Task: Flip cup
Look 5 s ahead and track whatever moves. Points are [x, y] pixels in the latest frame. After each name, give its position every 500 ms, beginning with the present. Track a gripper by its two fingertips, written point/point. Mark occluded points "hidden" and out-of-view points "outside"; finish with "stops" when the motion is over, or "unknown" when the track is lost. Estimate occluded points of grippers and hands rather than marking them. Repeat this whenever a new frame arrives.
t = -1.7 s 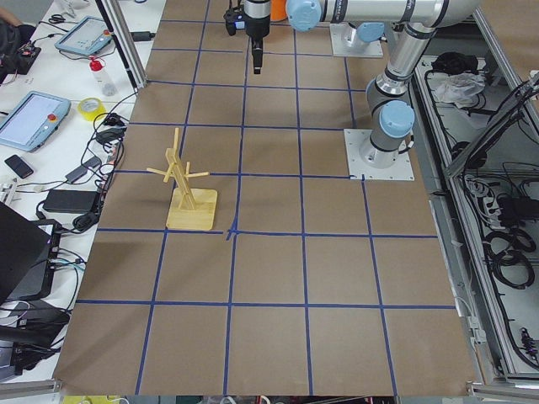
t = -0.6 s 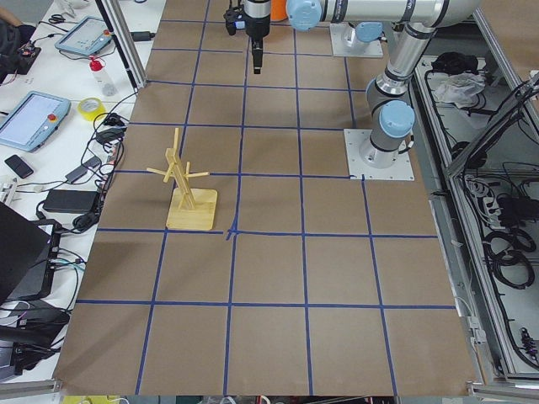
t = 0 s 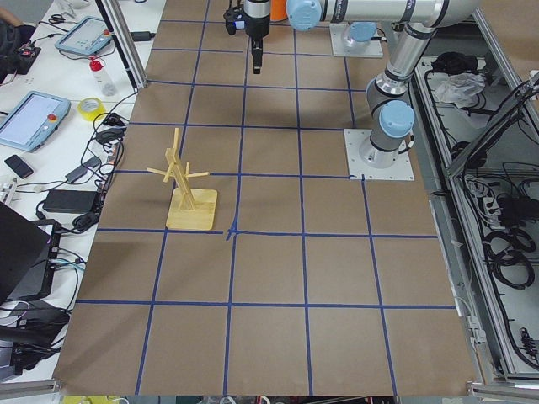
robot's right gripper: outside [229, 11]/outside [234, 22]/[235, 11] [234, 26]/[234, 16] [235, 28]/[236, 18] [235, 30]/[236, 21] [237, 30]/[237, 26] [234, 27]/[234, 24] [236, 40]/[235, 37] [237, 59]/[233, 55] [242, 77]/[238, 74]

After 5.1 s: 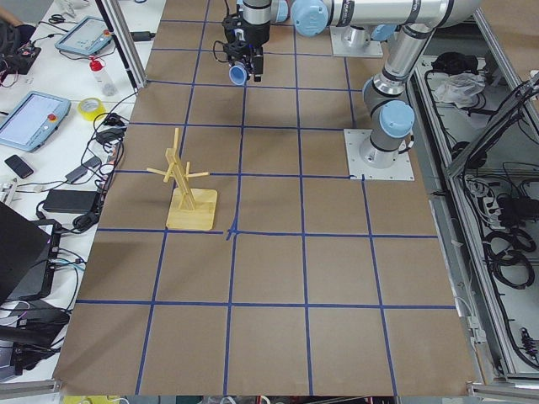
light blue cup: [238, 74] [241, 81] [242, 86] [241, 88] [241, 90] stops
robot's left gripper: [258, 82]/[255, 65] [260, 85]/[258, 68] [262, 84]/[260, 68] [264, 86]/[261, 69] [267, 86]/[264, 70] [268, 87]/[265, 71] [266, 89]/[263, 73] [261, 90]/[258, 74] [247, 89]/[246, 69] [237, 89]/[236, 69] [234, 94]/[234, 73]
robot's right gripper: [244, 81]/[239, 78] [246, 90]/[240, 88] [246, 91]/[241, 90] [245, 94]/[239, 93] [245, 97]/[239, 96] [251, 97]/[235, 94] [249, 82]/[230, 77] [249, 36]/[231, 30] [259, 1]/outside outside outside

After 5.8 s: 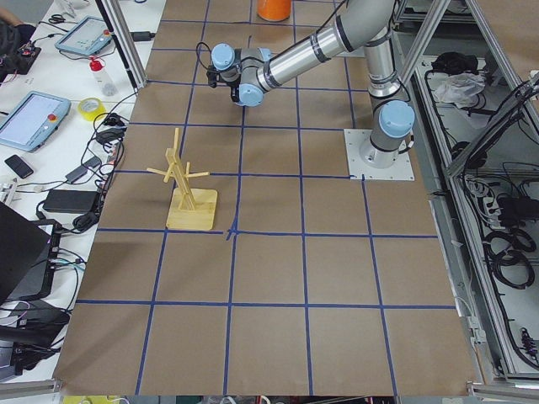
light blue cup: [242, 93] [236, 91] [230, 90] [220, 92] [211, 101] [206, 118] [203, 132] stops
robot's left gripper: [239, 99]/[239, 80] [240, 91]/[239, 83] [230, 84]/[229, 82] [221, 88]/[221, 87] [203, 91]/[203, 90] [202, 111]/[202, 110] [204, 123]/[204, 122] [204, 126]/[205, 118] [210, 113]/[213, 97] [235, 82]/[236, 65] [255, 71]/[255, 54]

